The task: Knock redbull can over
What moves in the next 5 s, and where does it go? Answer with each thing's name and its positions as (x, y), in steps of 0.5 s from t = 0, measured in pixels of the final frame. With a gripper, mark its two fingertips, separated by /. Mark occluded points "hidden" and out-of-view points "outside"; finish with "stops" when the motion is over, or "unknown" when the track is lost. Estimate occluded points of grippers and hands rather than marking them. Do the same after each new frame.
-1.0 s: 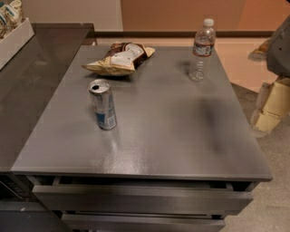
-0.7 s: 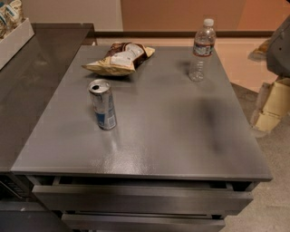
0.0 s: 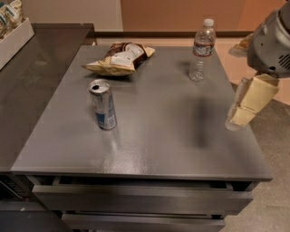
silver and blue Red Bull can: (103, 105) (103, 105) (103, 105) (103, 105) (103, 105) (103, 105) (103, 105) (103, 105) (103, 105) (103, 105) (109, 101)
robot gripper with beige fingers: (230, 127)/(230, 52) (205, 122)/(211, 49) (155, 112)/(172, 46) (137, 115)/(156, 52) (119, 118)/(139, 57) (104, 122)/(125, 64) (99, 125)/(118, 70) (95, 125)/(112, 76) (92, 122)/(105, 82) (94, 110)/(98, 96) (100, 104)/(103, 94)

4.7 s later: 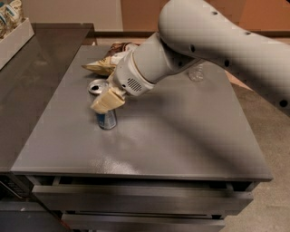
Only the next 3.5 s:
silver and blue Red Bull can: (103, 105) (111, 100) (124, 94) (137, 91) (143, 94) (146, 98) (145, 107) (143, 114)
robot gripper with beige fingers: (94, 108)/(97, 97) (103, 102)/(105, 92) (116, 96)/(118, 86) (130, 93)/(131, 84) (136, 98)/(137, 87) (140, 103)/(140, 91) (139, 115)/(140, 89) (137, 125)/(140, 86)

